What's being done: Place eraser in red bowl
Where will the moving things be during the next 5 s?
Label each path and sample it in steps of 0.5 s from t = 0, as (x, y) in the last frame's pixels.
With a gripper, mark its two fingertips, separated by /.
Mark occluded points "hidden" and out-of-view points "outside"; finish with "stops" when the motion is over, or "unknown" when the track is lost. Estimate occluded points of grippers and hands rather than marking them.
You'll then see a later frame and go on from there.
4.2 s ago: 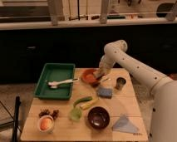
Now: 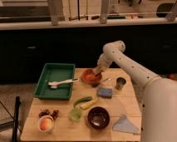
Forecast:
whiteboard eraser: (98, 70) (97, 71) (95, 71) (95, 72) (94, 72) (93, 72) (94, 73) (93, 74) stops
robot's right gripper: (101, 69)/(100, 67) (98, 69)/(97, 68) (98, 70)/(97, 69) (97, 71)/(96, 69) (97, 71)/(95, 69) (100, 74)/(91, 66) (100, 76)/(89, 65) stops

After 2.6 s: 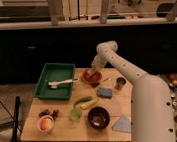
whiteboard eraser: (93, 72) (95, 73) (93, 75) stops

